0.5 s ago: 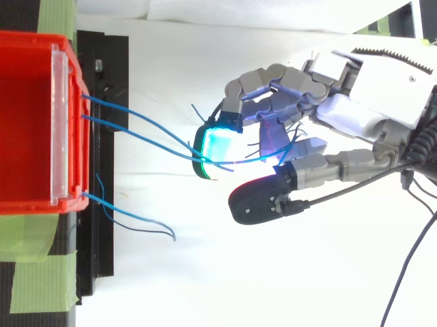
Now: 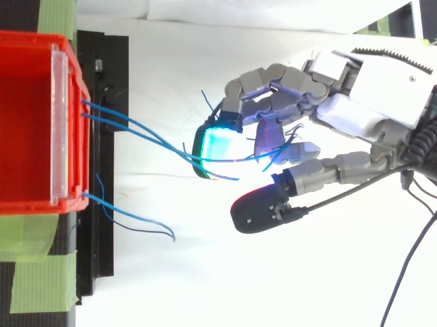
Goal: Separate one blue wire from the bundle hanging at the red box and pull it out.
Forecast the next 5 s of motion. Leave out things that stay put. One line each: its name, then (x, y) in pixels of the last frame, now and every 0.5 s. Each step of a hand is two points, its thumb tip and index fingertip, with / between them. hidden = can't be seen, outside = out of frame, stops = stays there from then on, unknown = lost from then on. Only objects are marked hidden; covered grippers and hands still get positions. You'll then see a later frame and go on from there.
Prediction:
blue wire: (206, 159) (206, 159) (206, 159) (205, 159) (204, 158) (204, 155) (202, 152) (202, 161) (202, 164) (202, 166) (201, 171)
robot hand: (236, 214)/(218, 174) (234, 210)/(217, 174) (233, 207)/(217, 174) (232, 200)/(217, 174) (236, 190)/(218, 175) (240, 177)/(220, 174) (231, 161)/(221, 173) (230, 171)/(221, 174) (230, 173)/(221, 175) (232, 178)/(222, 176) (235, 192)/(223, 176)

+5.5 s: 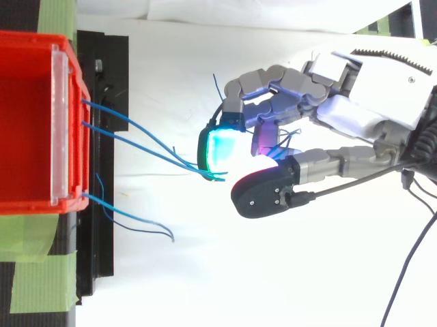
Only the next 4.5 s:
blue wire: (201, 171) (201, 168) (199, 164) (193, 172) (187, 179) (187, 208) (191, 215) (191, 219) stops
blue wire: (186, 161) (186, 161) (180, 160) (163, 152) (146, 144) (145, 151) (149, 147) stops
robot hand: (235, 198)/(223, 176) (233, 194)/(223, 176) (233, 194)/(220, 177) (229, 206)/(217, 185) (225, 217)/(215, 193) (237, 258)/(227, 229) (249, 270)/(238, 242) (251, 275)/(240, 247) stops

